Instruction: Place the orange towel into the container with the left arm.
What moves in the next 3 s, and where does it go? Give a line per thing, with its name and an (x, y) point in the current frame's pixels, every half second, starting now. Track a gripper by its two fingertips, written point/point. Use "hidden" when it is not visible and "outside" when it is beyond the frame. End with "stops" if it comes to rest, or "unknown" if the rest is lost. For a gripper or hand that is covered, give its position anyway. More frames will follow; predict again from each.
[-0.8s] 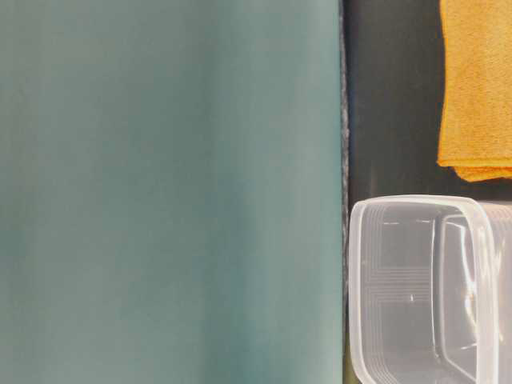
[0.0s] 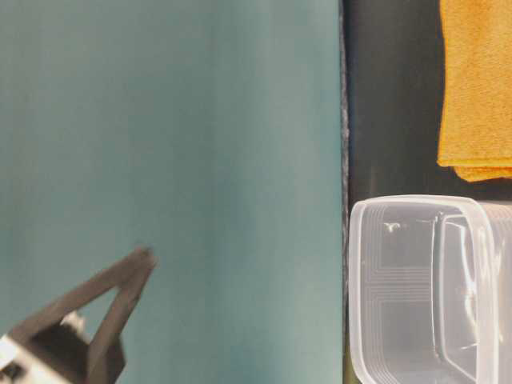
orange towel: (478, 89) (478, 89) (478, 89) (467, 89) (417, 91) (366, 92) (308, 199)
black robot gripper: (152, 259)/(146, 250) (245, 160)/(240, 150) (361, 79)/(357, 69) (496, 67)/(495, 56) (422, 72)/(420, 61) (348, 77)/(346, 67) (285, 213)/(282, 205)

